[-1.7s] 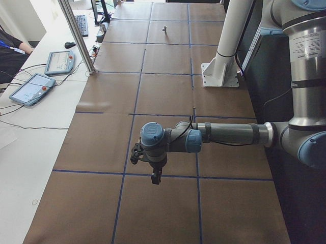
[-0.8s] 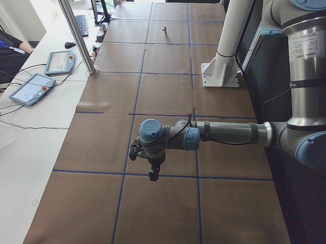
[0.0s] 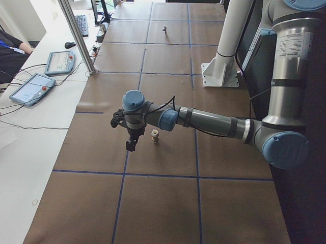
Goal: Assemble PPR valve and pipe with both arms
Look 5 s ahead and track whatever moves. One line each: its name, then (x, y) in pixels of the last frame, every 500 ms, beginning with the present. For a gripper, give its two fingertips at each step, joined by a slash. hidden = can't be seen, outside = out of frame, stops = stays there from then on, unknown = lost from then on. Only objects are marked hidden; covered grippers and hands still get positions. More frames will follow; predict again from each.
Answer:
white and brass PPR valve: (155, 136) (155, 136) (155, 136) (155, 135) (155, 132) (155, 130) (153, 108) (157, 90) (161, 72) (162, 66) (162, 68)
robot's left gripper: (134, 150)/(142, 136) (144, 141)/(148, 127) (151, 140)/(154, 127) (153, 139)/(156, 127) (154, 136)/(155, 131) (154, 129)/(155, 125) (152, 108)/(152, 104) (161, 84)/(159, 81) (164, 68)/(162, 65) stops

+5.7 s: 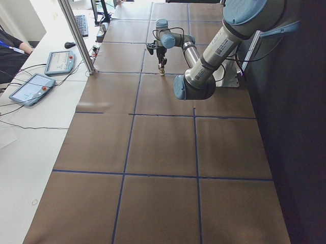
robot's left gripper: (163, 68)/(161, 65) (164, 67)/(161, 61) (162, 75)/(162, 67) (151, 103)/(156, 94) (144, 145)/(151, 132) (150, 181)/(155, 162) (151, 184)/(157, 166) stops
robot's right gripper: (169, 4)/(168, 0) (169, 4)/(168, 0) (169, 4)/(167, 0) (166, 3)/outside (164, 5)/(162, 1) (163, 10)/(162, 6) (164, 20)/(164, 16) (165, 29)/(165, 24) (166, 31)/(165, 27) (166, 31)/(165, 29) (164, 31)/(163, 29)

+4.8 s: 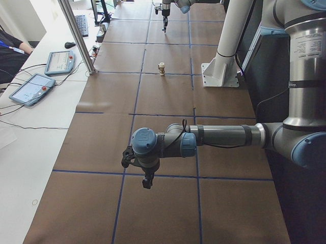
small metal pipe fitting: (165, 29) (158, 31) (157, 38) (158, 46) (158, 55) (159, 57) (160, 59) (162, 61) stops
robot's right gripper: (165, 31)/(165, 29) (159, 32)/(159, 31) (153, 37)/(154, 36) (154, 45)/(155, 43) (159, 56)/(158, 54) (159, 60)/(158, 57) (160, 60)/(159, 57) (162, 61)/(161, 59) (163, 61)/(162, 59) stops

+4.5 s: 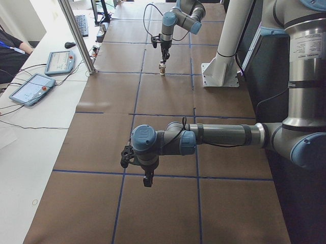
robot's right gripper: (164, 62)/(163, 60) (165, 63)/(164, 60) (165, 64)/(163, 61) (165, 64)/(162, 57) (155, 54)/(152, 47) (141, 38)/(140, 32) (141, 21)/(138, 16) (152, 7)/(148, 4) (164, 2)/outside (168, 2)/outside (168, 2)/outside

